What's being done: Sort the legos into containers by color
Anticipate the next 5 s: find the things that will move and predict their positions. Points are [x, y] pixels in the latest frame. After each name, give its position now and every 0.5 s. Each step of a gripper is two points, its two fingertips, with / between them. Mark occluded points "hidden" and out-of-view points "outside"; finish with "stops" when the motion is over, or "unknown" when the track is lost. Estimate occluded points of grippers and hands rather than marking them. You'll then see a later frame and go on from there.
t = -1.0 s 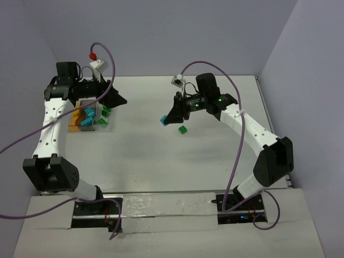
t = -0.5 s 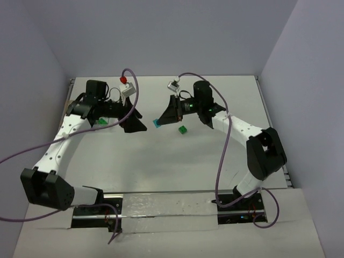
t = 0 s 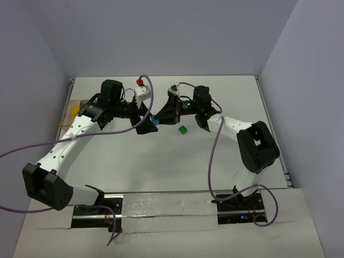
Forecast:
blue lego brick: [155, 120] [155, 120] [152, 118] hidden [77, 114] [81, 116] [86, 121] [87, 122] [87, 122] [87, 122] hidden
green lego brick: [183, 130] [183, 130] [183, 130] [183, 130] [183, 130] [183, 130] [183, 130] [183, 130] [183, 130] [173, 130] [158, 110]
robot's left gripper: [152, 115]/[158, 129] [156, 116]/[159, 123] [154, 117]/[157, 121] [93, 110]/[99, 111] [75, 115]/[81, 115] [82, 116]/[87, 116] [79, 115]/[93, 115] [93, 87]/[109, 92] [100, 88]/[116, 94] [115, 105]/[126, 112] [144, 112]/[151, 124]
robot's right gripper: [154, 118]/[155, 122] [154, 118]/[155, 122] [155, 112]/[156, 123] [175, 97]/[181, 103] [184, 117]/[199, 113] [189, 121]/[204, 116] [189, 124]/[203, 117] [179, 131]/[190, 124] [180, 134]/[187, 130] [170, 135]/[175, 133] [157, 111]/[157, 115]

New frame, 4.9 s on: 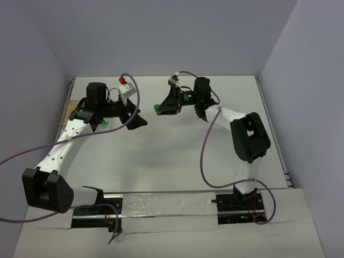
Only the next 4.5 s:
green lego brick: [158, 109] [159, 112] [153, 109] [146, 107] [141, 105] hidden hidden [106, 115] stops
robot's left gripper: [140, 111]/[147, 122] [151, 110]/[158, 122] [156, 109]/[161, 116] [158, 111]/[161, 115] [130, 103]/[134, 106] [95, 108]/[100, 109] [95, 109]/[101, 110] [93, 109]/[108, 111] [96, 88]/[113, 92] [112, 105]/[128, 109]
robot's right gripper: [157, 110]/[157, 113] [158, 112]/[158, 116] [158, 112]/[157, 117] [157, 111]/[157, 116] [166, 103]/[166, 115] [178, 98]/[178, 108] [177, 103]/[180, 112] [177, 104]/[180, 113] [177, 100]/[185, 104] [206, 108]/[224, 107]

